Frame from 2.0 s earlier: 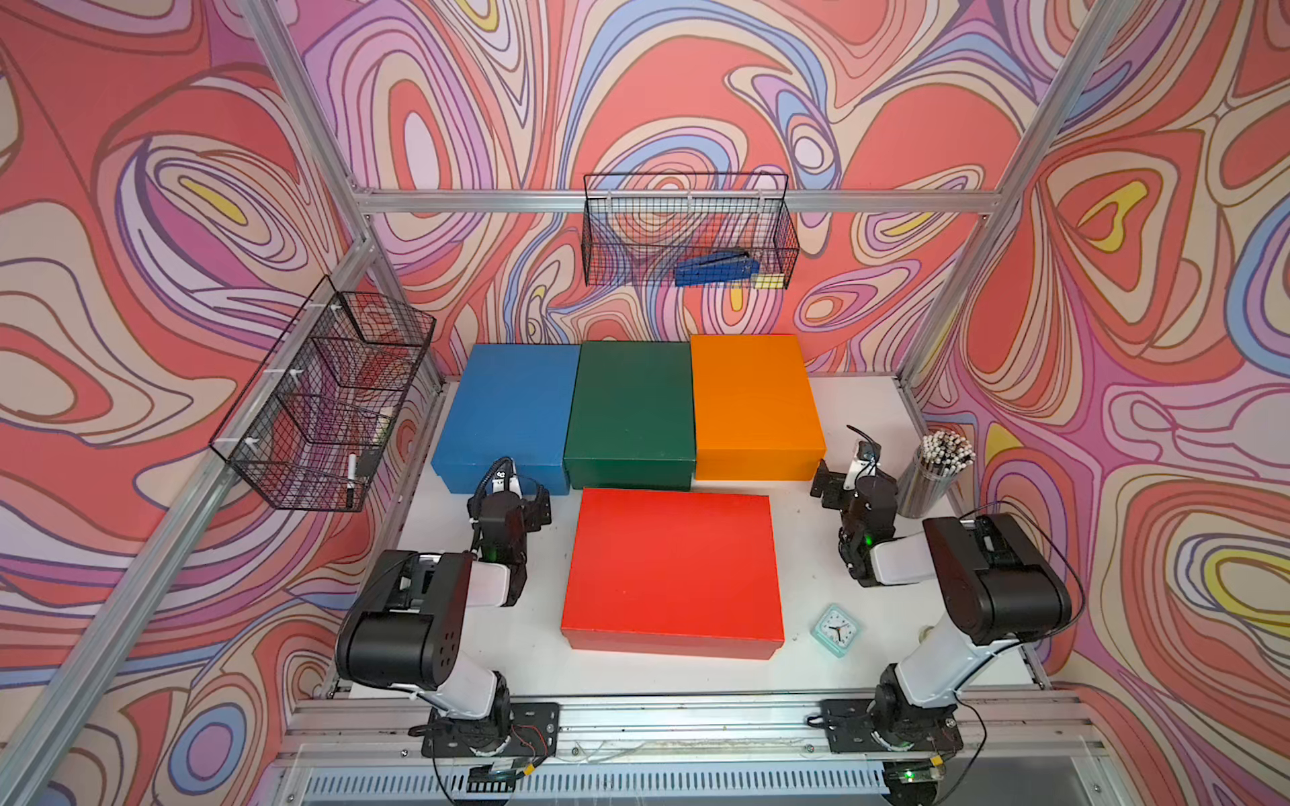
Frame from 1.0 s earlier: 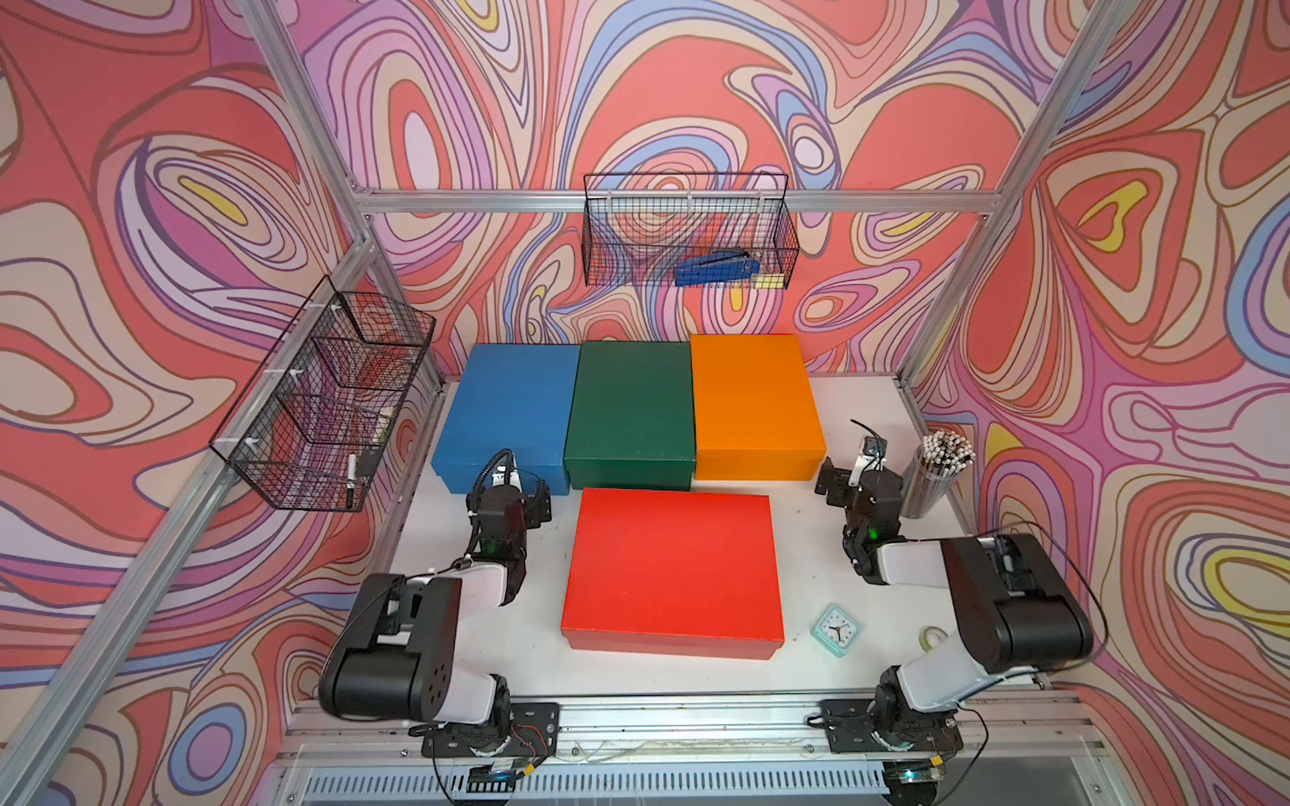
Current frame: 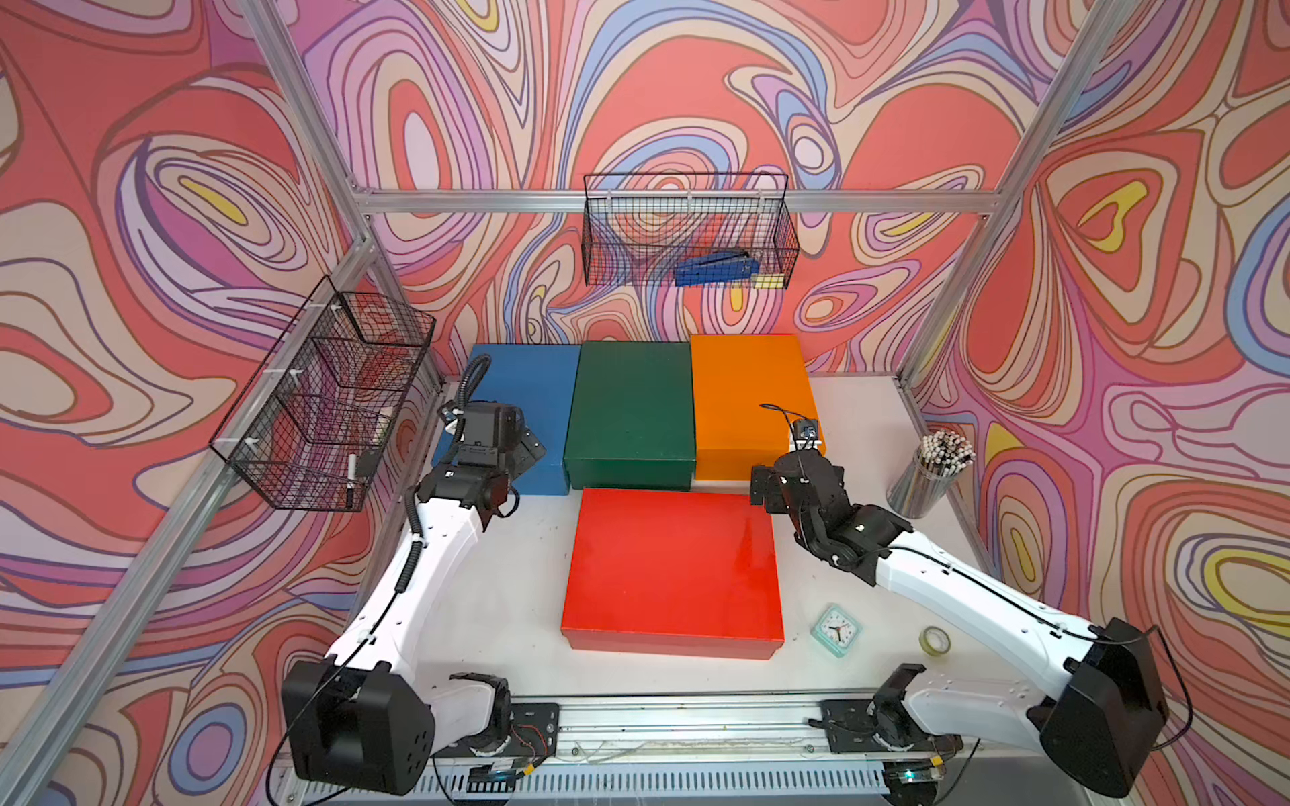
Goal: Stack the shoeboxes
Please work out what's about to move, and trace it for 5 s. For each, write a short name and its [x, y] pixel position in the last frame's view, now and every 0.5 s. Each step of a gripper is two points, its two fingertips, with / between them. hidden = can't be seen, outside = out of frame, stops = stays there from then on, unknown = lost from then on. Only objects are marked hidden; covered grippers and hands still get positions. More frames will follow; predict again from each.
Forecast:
red shoebox: [673, 570] [671, 570] [669, 570] [667, 566] [655, 554] [641, 513] [622, 472] [612, 439] [620, 428] stops
robot's left gripper: [479, 471]/[523, 438] [533, 528]/[577, 503] [555, 560]/[590, 537] [574, 545]/[601, 525] [560, 534]/[586, 514] [543, 504]/[572, 481] [510, 461]/[543, 438] [510, 427]/[537, 403] [520, 421]/[551, 391] [523, 408]/[547, 380] [536, 331]/[539, 328]
robot's right gripper: [760, 467]/[815, 468] [744, 523]/[792, 525] [725, 540]/[766, 547] [719, 540]/[758, 550] [713, 520]/[744, 531] [706, 476]/[736, 485] [672, 424]/[701, 432] [657, 382]/[686, 393] [672, 374]/[706, 386] [705, 365]/[737, 374] [679, 423]/[679, 423]

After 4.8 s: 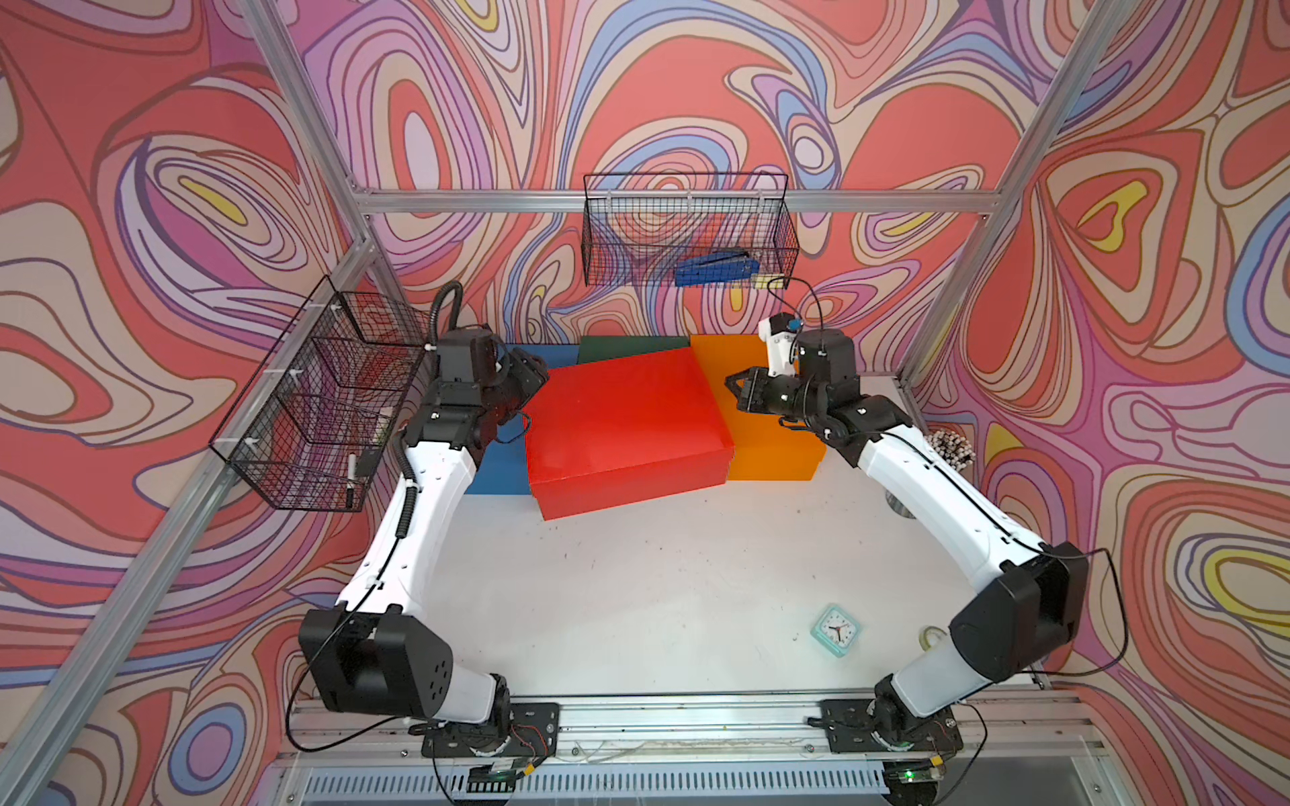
red shoebox: [627, 431] [627, 431] [626, 424] [626, 413] [627, 409] [627, 409] [627, 409] [627, 401] stops
robot's left gripper: [523, 382]/[542, 361] [572, 351]/[572, 351] [594, 379]/[594, 379] [603, 373]/[603, 373] [586, 368]/[601, 355] [510, 369]/[541, 341] [529, 364]/[554, 338] [535, 379]/[557, 352] [554, 383]/[576, 357] [541, 393]/[566, 364] [498, 390]/[531, 355]
robot's right gripper: [726, 381]/[727, 381] [674, 486]/[674, 486] [678, 469]/[678, 468] [695, 428]/[696, 428] [708, 431]/[708, 431] [709, 439]/[710, 439] [702, 428]/[702, 428] [698, 417]/[699, 417] [693, 417]/[693, 417] [700, 431]/[701, 431] [719, 429]/[720, 429]

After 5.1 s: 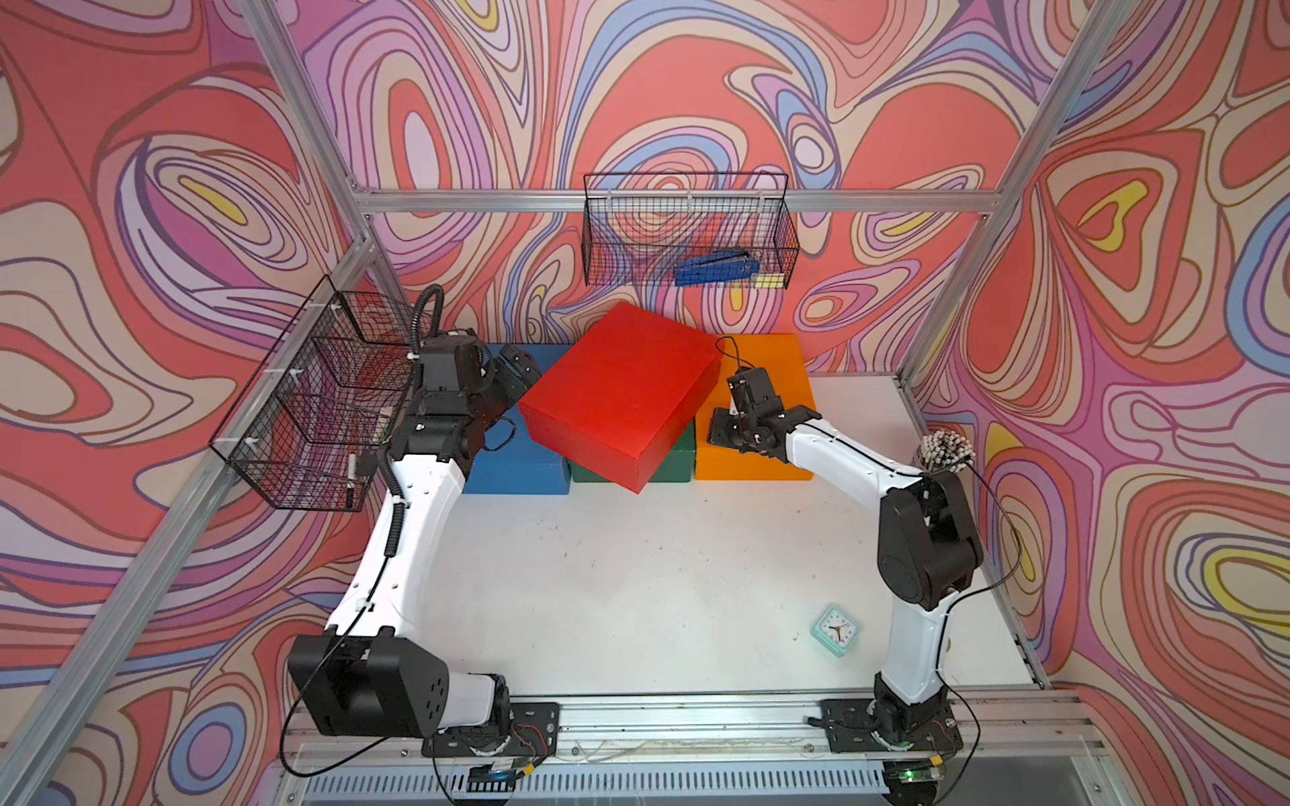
robot's left gripper: [496, 392]/[530, 357] [494, 396]/[530, 359] [491, 399]/[526, 361] [490, 403]/[525, 366] [491, 405]/[525, 368] [494, 380]/[529, 347] [520, 377]/[549, 348] [552, 399]/[579, 369] [546, 402]/[575, 374] [557, 393]/[560, 391] [531, 411]/[531, 411]
robot's right gripper: [717, 430]/[718, 430] [700, 437]/[701, 437] [706, 432]/[707, 432] [690, 428]/[691, 428] [721, 444]/[722, 445] [716, 440]/[716, 440] [695, 393]/[696, 393] [694, 402]/[694, 402] [700, 431]/[701, 431] stops

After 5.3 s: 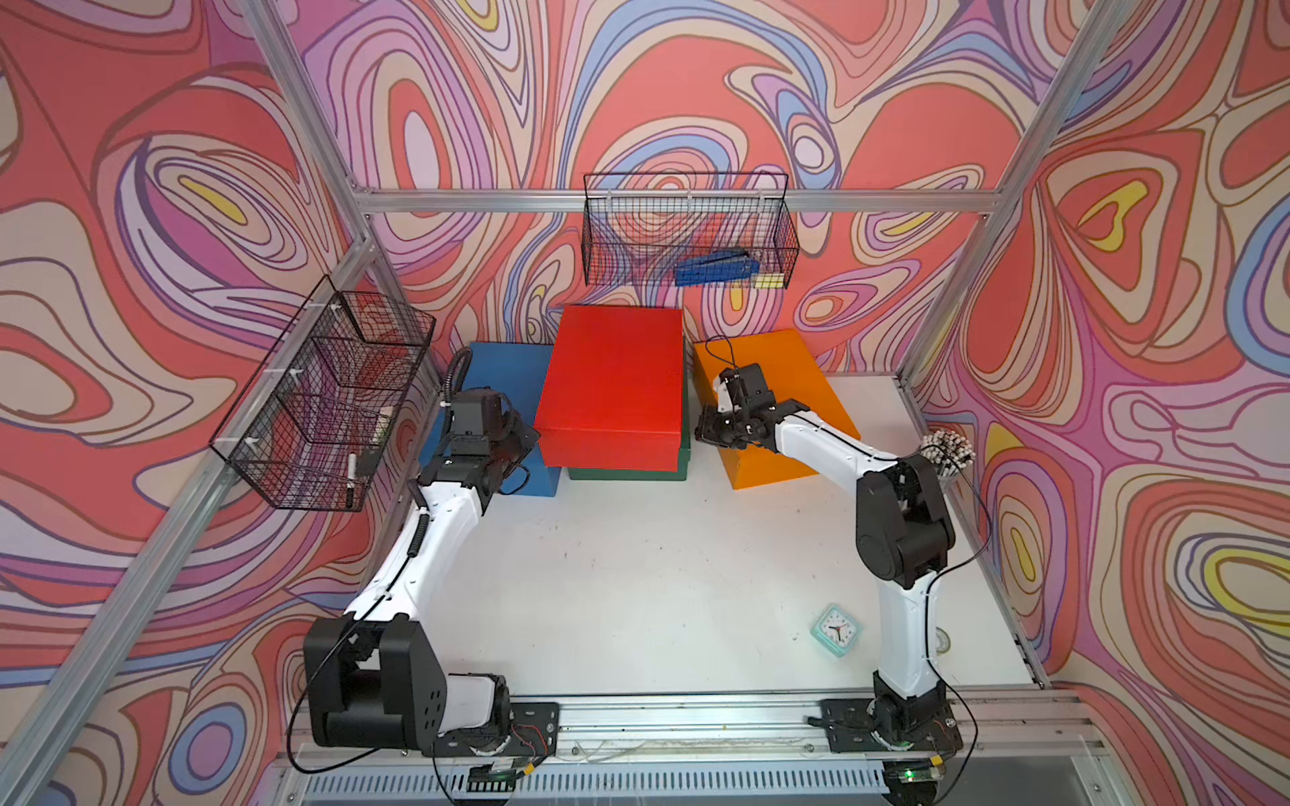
red shoebox: [615, 391] [623, 387] [629, 385] [630, 383] [631, 380] [633, 377] stops
robot's left gripper: [525, 431]/[525, 431] [544, 422]/[544, 422] [552, 418]/[552, 418] [559, 423]/[559, 423] [562, 429]/[562, 429] [557, 455]/[557, 455] [553, 466]/[553, 466] [566, 455]/[566, 455] [559, 451]/[559, 451] [557, 442]/[557, 442] [568, 442]/[568, 442]

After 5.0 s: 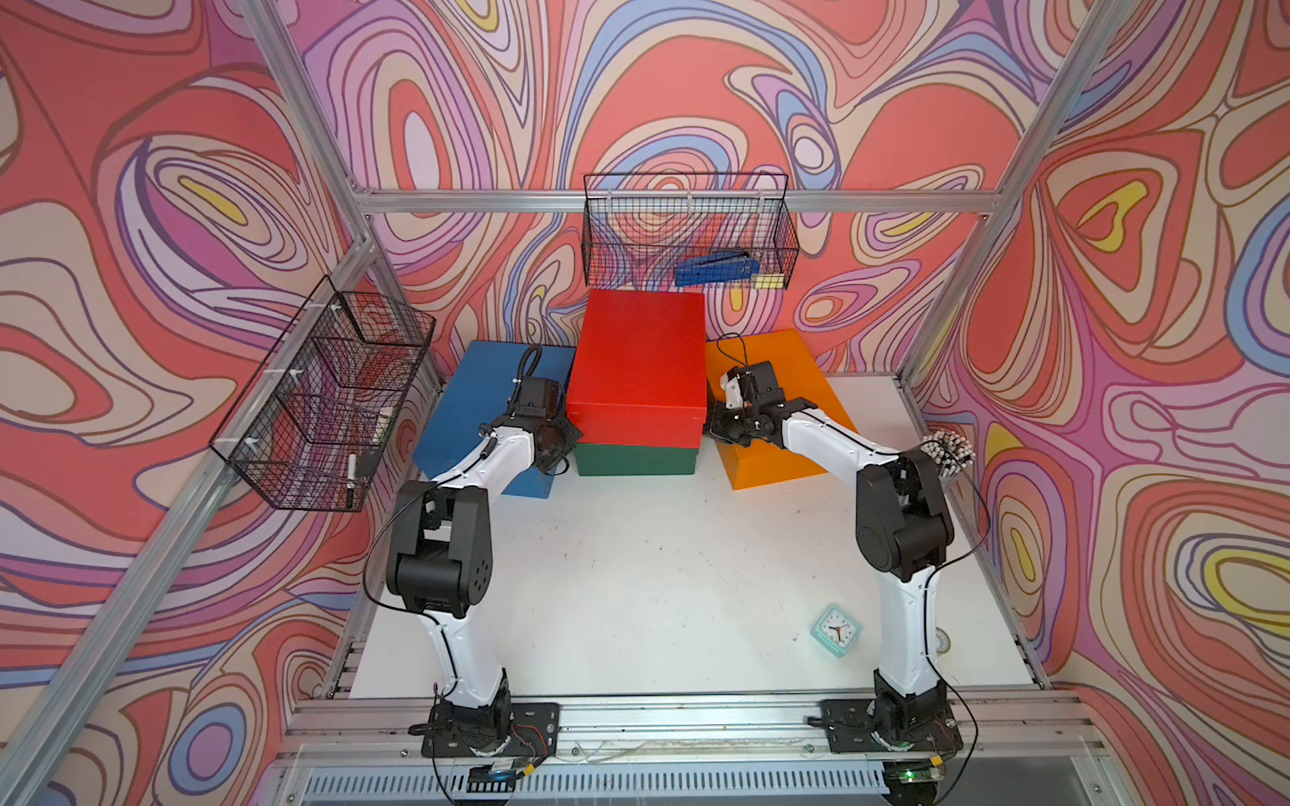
robot's left gripper: [569, 442]/[569, 442] [571, 446]/[571, 446] [574, 466]/[574, 466] [557, 469]/[557, 469] [560, 447]/[560, 447] [565, 444]/[565, 444] [563, 471]/[563, 471] [557, 496]/[557, 496] [548, 464]/[548, 464] [560, 444]/[560, 444] [563, 440]/[563, 440]
robot's right gripper: [700, 428]/[700, 428] [700, 425]/[701, 425] [697, 452]/[697, 452] [705, 463]/[705, 463] [698, 432]/[699, 433] [694, 426]/[695, 426] [689, 471]/[690, 471] [693, 482]/[693, 483] [704, 444]/[704, 445] [693, 426]/[693, 426] [690, 419]/[690, 419]

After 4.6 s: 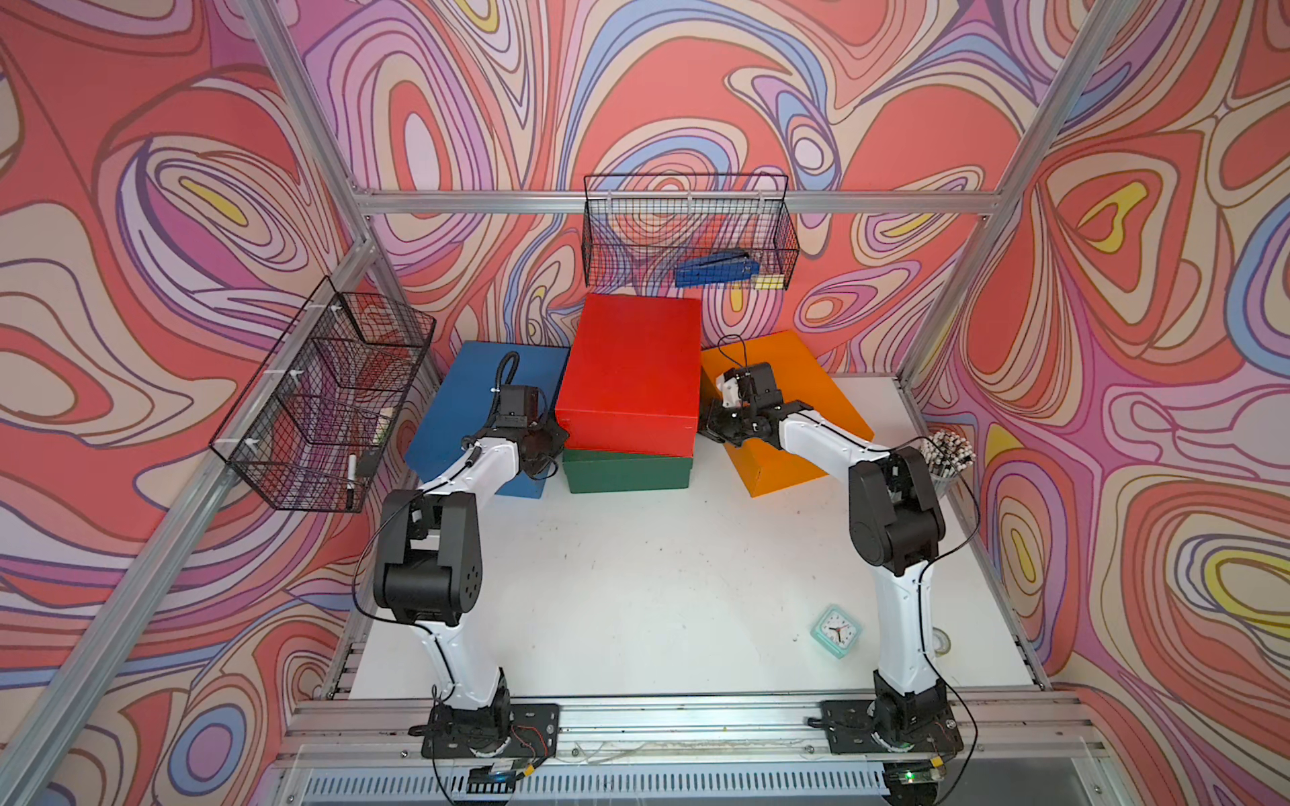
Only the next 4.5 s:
red shoebox: [631, 379] [629, 375] [629, 401] [629, 424] [629, 447] [627, 461] stops
green shoebox: [625, 417] [625, 417] [625, 445] [625, 469] [625, 493] [625, 508] stops
robot's left gripper: [560, 441]/[560, 441] [563, 444]/[563, 444] [558, 476]/[558, 476] [548, 518]/[548, 518] [533, 558]/[546, 544] [521, 523]/[532, 512] [527, 514]/[530, 510] [535, 523]/[536, 522] [539, 528]/[539, 528] [529, 518]/[529, 518]
robot's right gripper: [693, 425]/[693, 425] [689, 420]/[689, 420] [689, 476]/[689, 476] [696, 520]/[696, 521] [713, 529]/[714, 529] [716, 472]/[717, 472] [697, 475]/[698, 475] [700, 478]/[700, 478] [704, 478]/[704, 479] [710, 483]/[710, 483]

